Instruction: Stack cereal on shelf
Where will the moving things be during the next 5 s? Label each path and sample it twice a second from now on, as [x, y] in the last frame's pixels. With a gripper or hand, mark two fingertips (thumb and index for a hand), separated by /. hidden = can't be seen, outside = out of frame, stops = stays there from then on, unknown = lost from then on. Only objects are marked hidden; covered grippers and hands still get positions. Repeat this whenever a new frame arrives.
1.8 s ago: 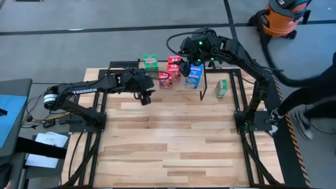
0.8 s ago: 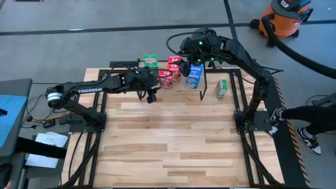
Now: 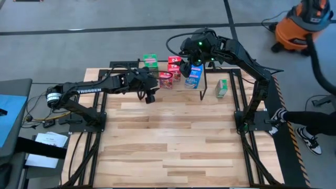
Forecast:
red cereal box: [166, 80] [167, 80] [169, 80] [172, 79] stops
robot's left gripper: [158, 82]/[159, 88] [160, 81]/[161, 86] [161, 80]/[162, 86] [163, 82]/[165, 87] [165, 80]/[166, 86] [166, 81]/[167, 86] [167, 80]/[168, 86] [166, 79]/[167, 84] [155, 77]/[156, 82] [147, 77]/[149, 82] [146, 79]/[147, 84]
robot's right gripper: [174, 64]/[179, 54] [174, 64]/[179, 54] [174, 64]/[179, 54] [174, 64]/[179, 54] [174, 64]/[179, 54] [174, 64]/[179, 54] [174, 64]/[179, 54] [174, 64]/[179, 54] [180, 69]/[185, 60] [192, 74]/[198, 66] [200, 89]/[208, 83]

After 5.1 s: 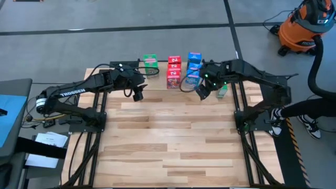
robot's right gripper: [200, 91]/[208, 85] [190, 94]/[197, 90] [190, 87]/[198, 83] [190, 88]/[197, 84] [181, 88]/[188, 85] [180, 76]/[186, 70] [177, 73]/[183, 66] [175, 79]/[183, 74] [177, 84]/[186, 79] [177, 83]/[186, 78] [179, 81]/[188, 77]

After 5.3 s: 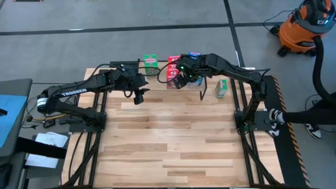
robot's left gripper: [149, 83]/[150, 89] [149, 84]/[150, 89] [148, 84]/[149, 90] [148, 84]/[149, 90] [153, 85]/[154, 91] [156, 79]/[158, 84] [160, 79]/[162, 84] [161, 79]/[163, 84] [164, 79]/[166, 84] [156, 75]/[159, 80] [148, 75]/[151, 80]
robot's right gripper: [179, 81]/[188, 77] [183, 76]/[192, 70] [200, 74]/[209, 68] [207, 77]/[216, 72] [210, 79]/[220, 76] [210, 77]/[221, 74] [211, 75]/[222, 73] [207, 75]/[217, 72] [206, 76]/[216, 73] stops

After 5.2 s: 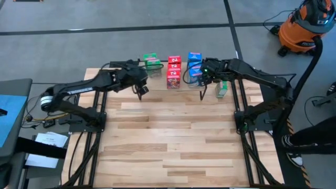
human hand: outside outside outside outside outside outside [325, 42]/[327, 50] [308, 51]/[314, 61] [296, 107]/[300, 118] [268, 83]/[266, 90] [256, 52]/[259, 62]
robot's left gripper: [145, 72]/[148, 77] [152, 60]/[155, 66] [159, 61]/[161, 67] [162, 61]/[163, 66] [157, 61]/[159, 67] [154, 63]/[156, 68] [154, 65]/[156, 71] [154, 64]/[155, 70] [154, 62]/[156, 68] [149, 58]/[152, 64] [143, 63]/[146, 68]
robot's right gripper: [204, 78]/[214, 75] [204, 78]/[214, 75] [204, 78]/[213, 75] [203, 80]/[212, 76] [203, 80]/[212, 76] [203, 80]/[212, 76] [203, 80]/[212, 76] [203, 80]/[212, 76] [203, 80]/[212, 76] [204, 81]/[213, 77] [219, 86]/[229, 83]

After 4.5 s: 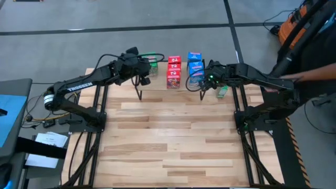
orange shop vacuum: [304, 26] hidden [304, 26] [304, 26] [304, 26] [304, 26] [304, 26] [303, 26] [300, 26] [296, 26] [292, 24]
human hand: [268, 83]/[266, 90] [256, 52]/[259, 62] [245, 12]/[247, 19] outside outside outside outside outside outside outside outside
robot's left gripper: [149, 58]/[152, 64] [143, 63]/[146, 68] [138, 66]/[140, 72] stops
robot's right gripper: [204, 81]/[213, 77] [219, 86]/[229, 83] [225, 89]/[235, 90] [225, 90]/[235, 90] [222, 88]/[235, 88] [222, 86]/[235, 86] [218, 87]/[231, 88] [218, 86]/[230, 87] [217, 89]/[226, 90] [217, 91]/[226, 91] [218, 92]/[224, 92]

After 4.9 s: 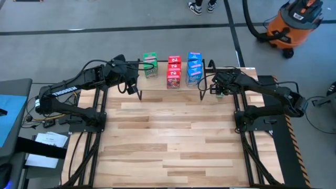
green cereal box: [221, 89] [218, 94] [213, 102] [199, 106] [182, 102] [177, 97] [175, 96] [175, 97] stops
orange shop vacuum: [292, 25] [289, 22] [286, 20] stops
robot's left gripper: [137, 68]/[139, 74] [137, 68]/[139, 74] [136, 68]/[138, 75] [133, 59]/[139, 70] [139, 65]/[142, 78] [150, 83]/[149, 96] [157, 87]/[156, 98] [166, 93]/[165, 104] [168, 94]/[166, 106] [168, 98]/[166, 106] [168, 99]/[166, 105]
robot's right gripper: [218, 91]/[224, 91] [217, 97]/[224, 97] [212, 108]/[219, 107] [200, 114]/[205, 112] [184, 108]/[187, 104] [183, 101]/[184, 96] [183, 104]/[183, 98] stops

